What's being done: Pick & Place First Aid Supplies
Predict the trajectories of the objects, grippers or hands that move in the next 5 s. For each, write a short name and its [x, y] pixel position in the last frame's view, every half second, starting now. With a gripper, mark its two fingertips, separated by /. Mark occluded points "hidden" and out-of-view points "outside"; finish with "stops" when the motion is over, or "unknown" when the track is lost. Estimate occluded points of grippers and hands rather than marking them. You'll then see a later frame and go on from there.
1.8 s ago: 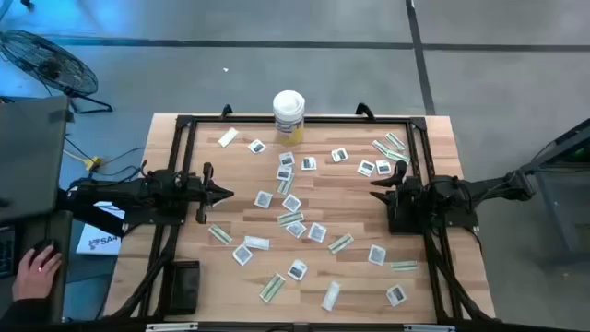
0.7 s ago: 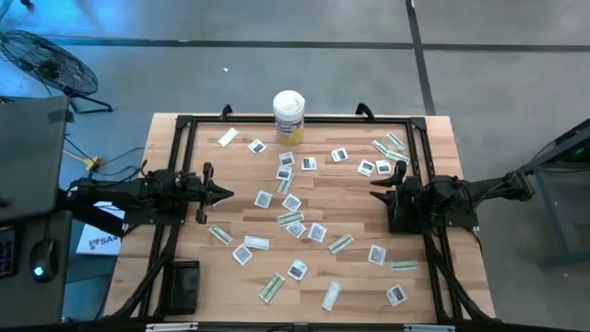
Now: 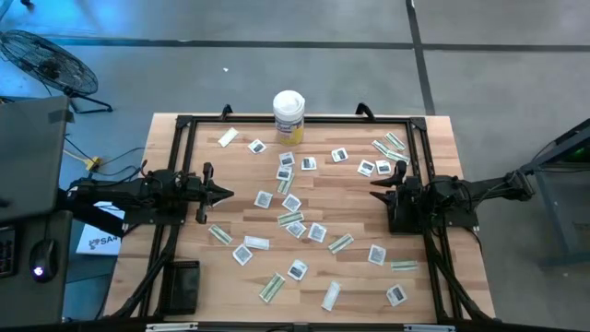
robot's right gripper: [369, 192]/[370, 183] [369, 192]/[370, 184] [369, 192]/[370, 183] [369, 192]/[370, 183] [369, 192]/[370, 184] [369, 192]/[370, 183] [369, 192]/[370, 184] [370, 192]/[370, 183] [372, 188]/[372, 180] [362, 190]/[363, 182] [346, 210]/[346, 202]

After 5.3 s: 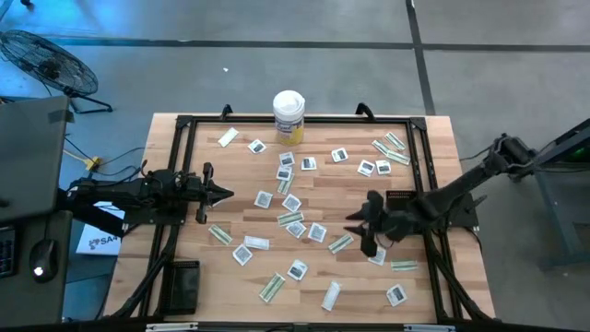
robot's right gripper: [343, 229]/[345, 221] [346, 243]/[351, 236] [344, 237]/[350, 232] [332, 244]/[338, 239] [331, 253]/[335, 249] [331, 253]/[333, 251] [333, 252]/[333, 252] [345, 237]/[345, 237] [383, 220]/[383, 220] [406, 216]/[406, 216] [400, 218]/[403, 217]

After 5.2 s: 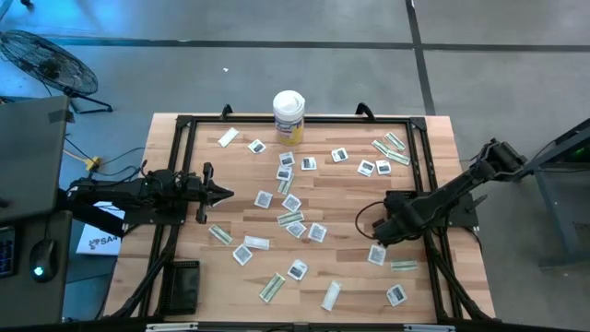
robot's right gripper: [398, 220]/[401, 218] [374, 241]/[375, 240] [377, 265]/[378, 264] [394, 270]/[396, 269] [388, 263]/[394, 260] [391, 262]/[398, 259] [406, 265]/[411, 262] [401, 264]/[407, 260] [395, 263]/[400, 259] stops

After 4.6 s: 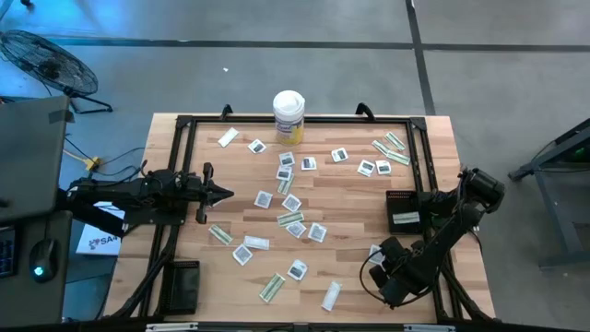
robot's right gripper: [391, 261]/[396, 258] [390, 262]/[396, 259] [382, 267]/[386, 264] [375, 272]/[379, 269] [399, 276]/[403, 273] [402, 271]/[406, 268] [402, 270]/[406, 268] [405, 270]/[408, 267] [393, 269]/[397, 267] [392, 269]/[396, 267] [396, 266]/[400, 264]

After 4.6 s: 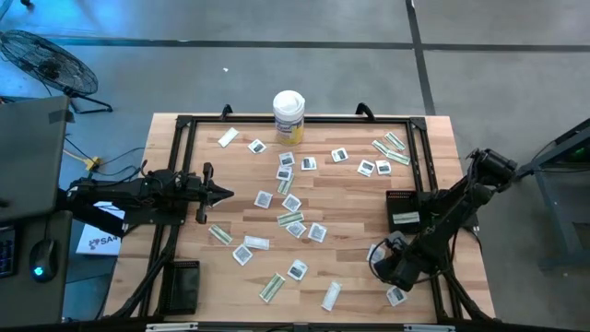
robot's right gripper: [392, 268]/[396, 267] [397, 265]/[401, 263] [403, 269]/[407, 267] [397, 272]/[401, 270] [398, 271]/[399, 271] [398, 267]/[398, 267] [403, 220]/[404, 220] [419, 212]/[419, 212] [417, 210]/[418, 210] [417, 208]/[423, 205] [395, 163]/[404, 159]

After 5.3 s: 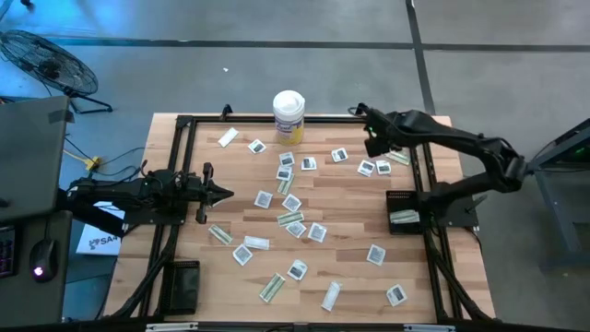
green-striped wrapped bandage: hidden hidden [382, 148] [382, 148] [382, 148] [380, 150] [375, 154] hidden hidden hidden [408, 217]
robot's right gripper: [387, 144]/[396, 141] [377, 141]/[385, 139] [372, 136]/[380, 137] [368, 139]/[376, 140] [368, 144]/[375, 144] [369, 145]/[372, 145] [367, 147]/[367, 147] [362, 147]/[362, 147] [383, 188]/[383, 188] [398, 201]/[398, 201] [401, 205]/[401, 205]

